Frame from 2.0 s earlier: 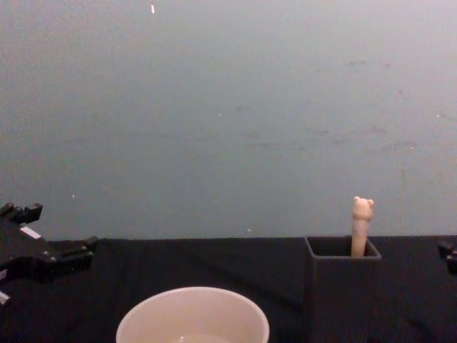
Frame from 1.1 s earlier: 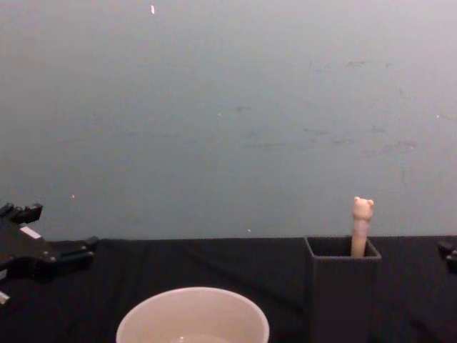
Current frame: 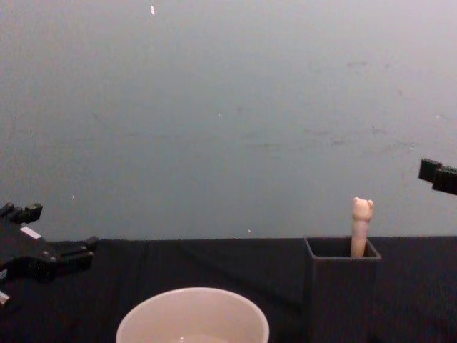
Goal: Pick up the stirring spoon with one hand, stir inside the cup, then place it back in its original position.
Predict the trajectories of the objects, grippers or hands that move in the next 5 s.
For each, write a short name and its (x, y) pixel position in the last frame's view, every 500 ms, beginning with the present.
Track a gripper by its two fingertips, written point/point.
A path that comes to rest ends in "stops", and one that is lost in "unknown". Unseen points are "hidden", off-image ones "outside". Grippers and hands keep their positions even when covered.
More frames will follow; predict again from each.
metal spoon with beige bear handle: (354, 272) (354, 272) (354, 272) (354, 272) (354, 272) (354, 272) (354, 272) (354, 272) (358, 272) (358, 270) (358, 242)
robot's right gripper: (426, 169)/outside (376, 200)/(425, 187) (348, 218)/(395, 205) (342, 224)/(389, 211) (335, 225)/(382, 212) (335, 225)/(382, 212) (337, 224)/(380, 212) (347, 221)/(370, 215) (355, 220)/(366, 217) (354, 219)/(365, 217) (356, 194)/(366, 192)

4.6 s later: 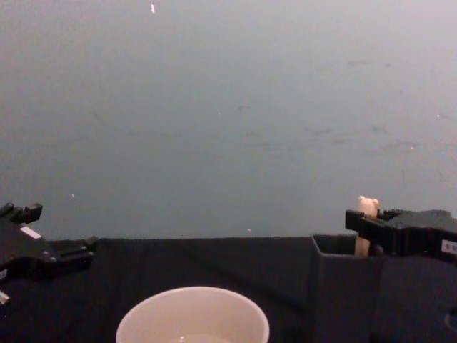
metal spoon with beige bear handle: (358, 270) (358, 235) (359, 200) (344, 172) (316, 160) (272, 193) (247, 233) (229, 261) (209, 281) (187, 294) (176, 286)
robot's right gripper: (353, 219)/(364, 216) (358, 186)/(368, 185) (361, 141)/(370, 141) (358, 97)/(367, 98) (319, 94)/(328, 96) (272, 124)/(282, 125) (242, 162)/(253, 160) (217, 196)/(228, 192) (201, 216)/(212, 211) (171, 229)/(183, 222) (159, 224)/(171, 219)

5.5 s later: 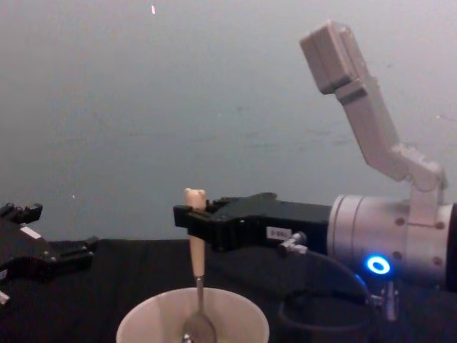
metal spoon with beige bear handle: (198, 272) (224, 285) (224, 299) (192, 300) (183, 280) (205, 268) (223, 280) (220, 306) (191, 311) (178, 300) (202, 284)
robot's right gripper: (182, 214)/(194, 209) (226, 217)/(236, 212) (220, 244)/(230, 237) (182, 239)/(193, 232) (171, 220)/(183, 214) (192, 209)/(203, 204) (221, 223)/(231, 217) (215, 247)/(226, 240) (176, 249)/(188, 241) (162, 244)/(174, 238) (192, 227)/(203, 222)

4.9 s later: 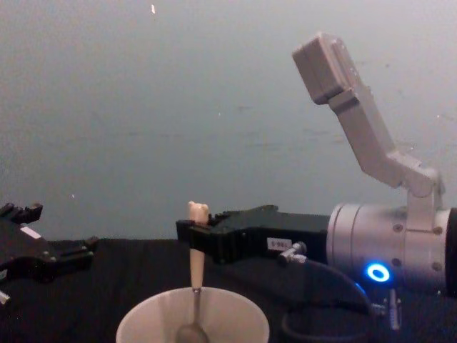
metal spoon with beige bear handle: (196, 283) (225, 288) (228, 299) (193, 322) (171, 299) (191, 296) (211, 293) (225, 291) (214, 289) (213, 276) (215, 270)
robot's right gripper: (185, 229)/(196, 224) (215, 233)/(226, 227) (220, 240)/(230, 233) (187, 262)/(198, 254) (163, 241)/(175, 235) (183, 232)/(195, 227) (215, 230)/(225, 225) (220, 237)/(231, 231) (209, 225)/(220, 221) (210, 214)/(221, 210) (211, 209)/(222, 205)

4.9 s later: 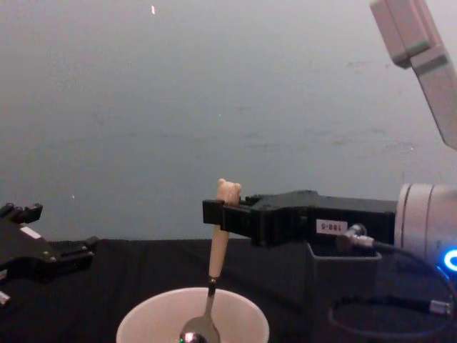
metal spoon with beige bear handle: (214, 272) (217, 262) (228, 225) (257, 188) (291, 168) (324, 149) (356, 154) (371, 166) (368, 196) (362, 240) (361, 259)
robot's right gripper: (211, 211)/(222, 207) (213, 203)/(225, 200) (231, 166)/(242, 165) (264, 128)/(275, 129) (301, 107)/(311, 109) (337, 87)/(347, 90) (370, 93)/(379, 96) (385, 105)/(394, 108) (377, 136)/(386, 137) (360, 187)/(370, 185) (357, 216)/(367, 213)

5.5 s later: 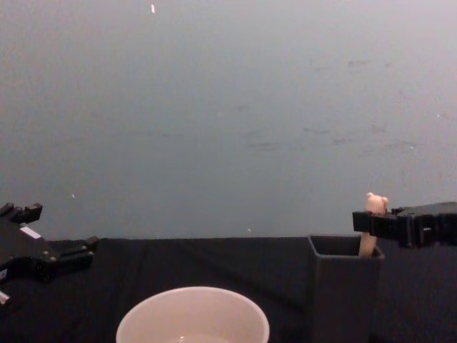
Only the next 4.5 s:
robot's right gripper: (361, 221)/(370, 218) (360, 220)/(370, 217) (360, 219)/(370, 216) (349, 222)/(376, 214) (341, 224)/(386, 211) (369, 154)/(423, 145) (431, 178)/outside (440, 261)/outside stops

